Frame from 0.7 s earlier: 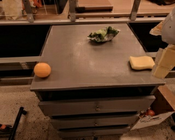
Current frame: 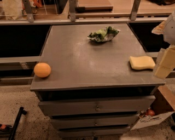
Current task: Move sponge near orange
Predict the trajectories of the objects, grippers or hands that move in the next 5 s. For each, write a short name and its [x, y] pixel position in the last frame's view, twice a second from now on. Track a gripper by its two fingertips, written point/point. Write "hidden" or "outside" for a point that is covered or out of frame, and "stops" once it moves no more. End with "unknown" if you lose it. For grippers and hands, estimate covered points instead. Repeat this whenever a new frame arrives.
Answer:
yellow sponge: [142, 63] [142, 63] [142, 63] [142, 63] [142, 63] [142, 63] [142, 63] [142, 63] [142, 64] [142, 63] [138, 58]
robot gripper: [157, 78]/[152, 32] [152, 73]/[148, 31] [149, 68]/[145, 30] [148, 63]/[144, 29] [150, 64]/[145, 31] [151, 68]/[145, 37] [148, 74]/[142, 44] [145, 71]/[141, 52] [143, 68]/[140, 58] [142, 64]/[140, 59] [138, 60]/[136, 55]

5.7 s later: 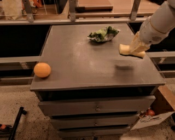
yellow sponge: [132, 51] [115, 51] [98, 54] [97, 53] [94, 52] [87, 53] [79, 56] [73, 58] [70, 59] [70, 62] [72, 69]
robot gripper: [131, 52]/[129, 48] [115, 52]/[113, 48] [98, 56]/[96, 51] [97, 55]/[95, 50] [94, 54]/[92, 49] [87, 56]/[86, 51] [81, 58]/[78, 53] [75, 61]/[73, 55] [72, 62]/[70, 56] [76, 66]/[67, 52] [87, 76]/[60, 39]

